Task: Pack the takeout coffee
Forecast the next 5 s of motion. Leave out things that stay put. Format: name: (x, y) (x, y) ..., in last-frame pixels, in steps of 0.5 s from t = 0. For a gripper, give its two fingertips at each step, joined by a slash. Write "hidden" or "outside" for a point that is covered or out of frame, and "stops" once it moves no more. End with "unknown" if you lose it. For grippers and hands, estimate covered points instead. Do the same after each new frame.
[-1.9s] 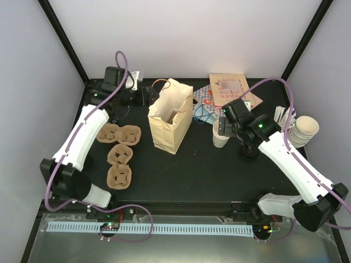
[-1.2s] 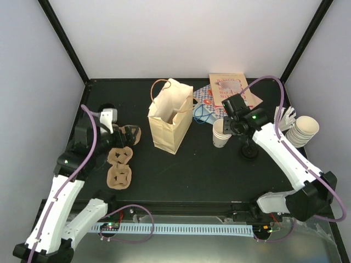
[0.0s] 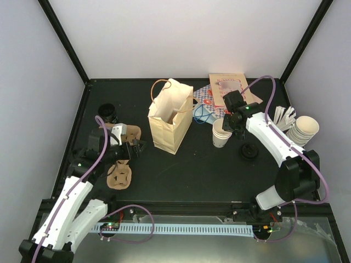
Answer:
robot's left gripper: (130, 145)/(146, 143) (130, 145)/(146, 143) (130, 145)/(147, 144) (131, 146)/(147, 144) (132, 145)/(148, 143) (132, 145)/(148, 143) (133, 145)/(149, 144) (134, 145)/(149, 143) (136, 144)/(150, 142) stops

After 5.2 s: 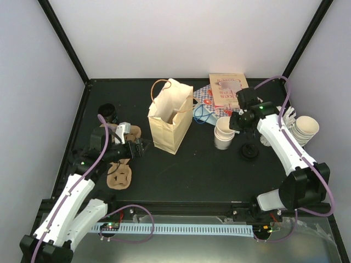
white paper cup: (225, 130) (227, 129) (228, 119) (210, 139) (192, 159) (189, 164) (190, 165) stops
robot's left gripper: (137, 145)/(151, 143) (137, 145)/(151, 143) (137, 145)/(151, 143) (136, 146)/(151, 144) (135, 147)/(150, 146) (132, 150)/(147, 148) (132, 152)/(147, 150) (132, 152)/(147, 149) (130, 143)/(146, 142) (126, 136)/(144, 139) (126, 136)/(145, 140)
robot's right gripper: (237, 126)/(237, 126) (238, 125)/(238, 125) (241, 116)/(241, 116) (214, 128)/(214, 128) (199, 156)/(199, 156) (197, 158)/(197, 158) (196, 158)/(203, 156) (206, 151)/(215, 149) (224, 157)/(234, 158) (244, 149)/(259, 157) (246, 142)/(264, 153)

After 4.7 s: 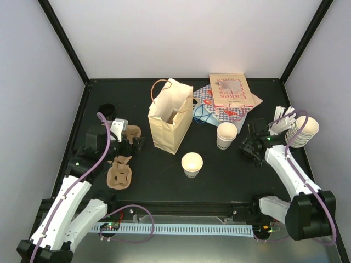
robot's right gripper: (248, 145)/(266, 157) (245, 143)/(263, 155) (244, 142)/(261, 152) (244, 142)/(259, 151) (244, 144)/(259, 153) (244, 144)/(257, 153) (246, 141)/(260, 150) (251, 140)/(265, 149) (246, 147)/(260, 155) stops

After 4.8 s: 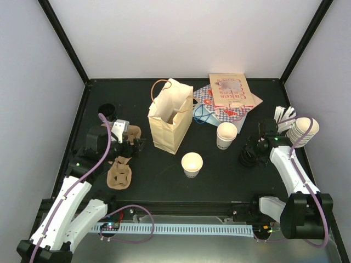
black cup lid: (250, 155) (254, 138) (222, 140) (199, 153) (193, 158) (192, 160) (192, 161) (191, 161) (190, 162) stops
robot's left gripper: (128, 137)/(146, 141) (129, 137)/(146, 141) (129, 137)/(147, 141) (143, 151)/(157, 151) (153, 154)/(164, 154) (159, 156)/(168, 156) (161, 157)/(170, 157) (164, 159)/(171, 158) (168, 161)/(174, 161) stops
robot's right gripper: (246, 147)/(259, 156) (251, 134)/(265, 142) (216, 133)/(231, 134) (191, 154)/(205, 150) (188, 158)/(203, 152) (187, 160)/(201, 155) (186, 161)/(200, 155) (185, 161)/(200, 155) (184, 162)/(198, 156) stops

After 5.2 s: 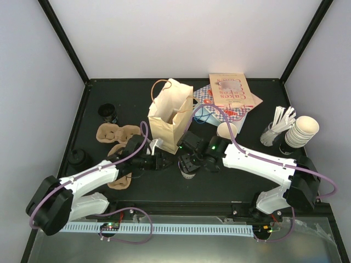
robot's right gripper: (182, 164)/(196, 157) (183, 162)/(197, 155) (185, 156)/(199, 150) (185, 159)/(198, 153) (183, 162)/(197, 155) (182, 163)/(195, 156) stops

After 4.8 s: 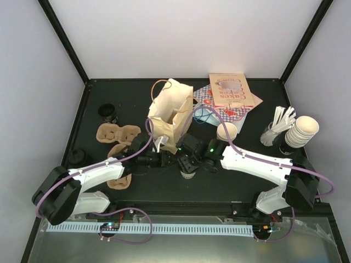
robot's left gripper: (175, 161)/(179, 160) (173, 162)/(177, 162) (173, 162)/(177, 162) (173, 161)/(177, 161) (173, 161)/(177, 161) (174, 163)/(179, 163) (175, 163)/(179, 163) (174, 162)/(179, 162) (174, 162)/(178, 162) (174, 171)/(179, 171) (177, 171)/(181, 170)
robot's right gripper: (181, 165)/(193, 157) (181, 164)/(193, 157) (181, 164)/(193, 156) (181, 164)/(193, 156) (181, 164)/(193, 156) (180, 165)/(193, 156) (179, 168)/(196, 156) (181, 166)/(199, 154) (187, 166)/(201, 158) (192, 162)/(206, 157) (192, 163)/(201, 161)

